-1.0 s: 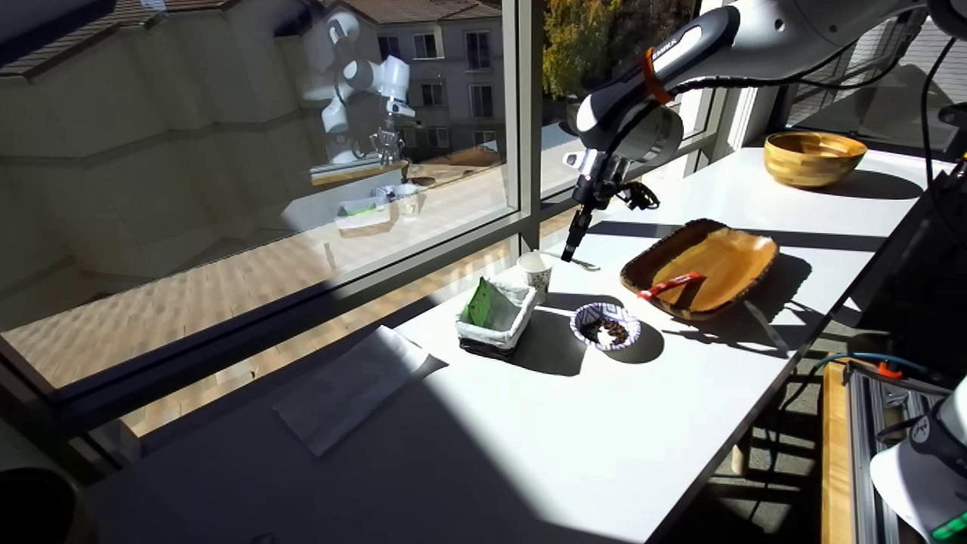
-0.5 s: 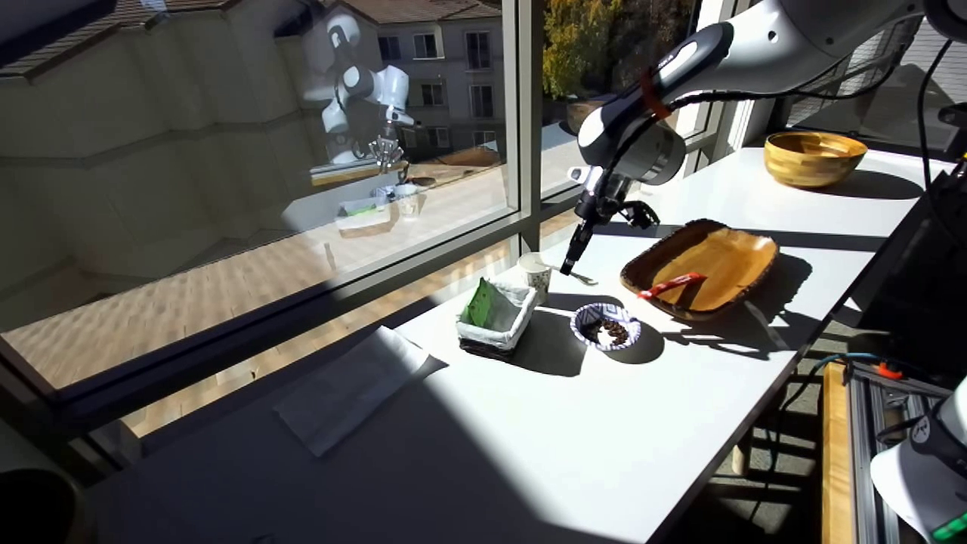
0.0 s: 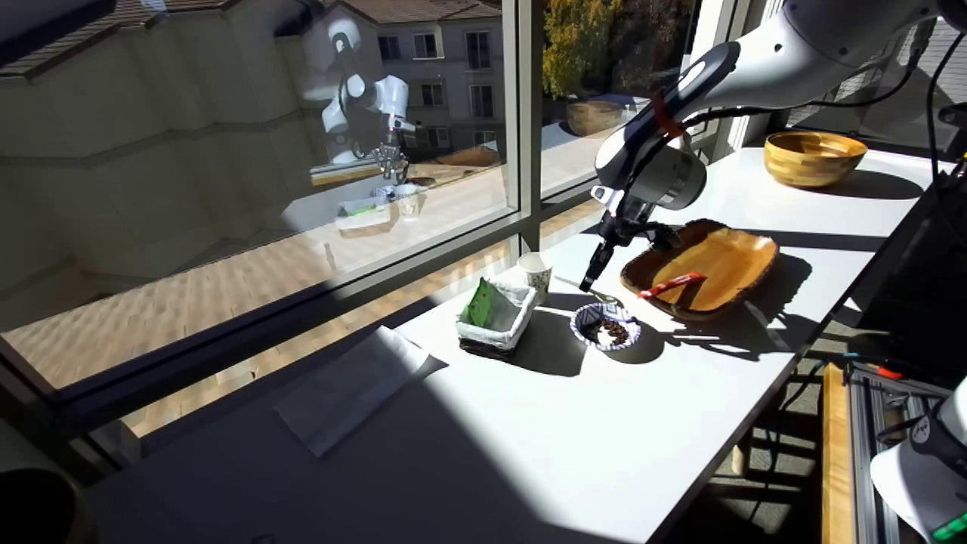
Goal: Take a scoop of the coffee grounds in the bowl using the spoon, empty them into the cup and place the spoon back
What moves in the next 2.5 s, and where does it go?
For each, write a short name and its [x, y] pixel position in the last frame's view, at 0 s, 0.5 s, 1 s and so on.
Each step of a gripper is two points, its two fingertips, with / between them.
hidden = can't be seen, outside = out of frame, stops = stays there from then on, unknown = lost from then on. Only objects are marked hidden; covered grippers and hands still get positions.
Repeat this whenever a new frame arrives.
light wooden spoon: [591, 292] [598, 300] [603, 310] [599, 318] [586, 320] [586, 320]
gripper: [584, 288]/[584, 290] [590, 297]/[590, 299] [600, 307]/[599, 309] [602, 315]/[601, 318] [604, 295]/[600, 306] [618, 247]/[609, 264]

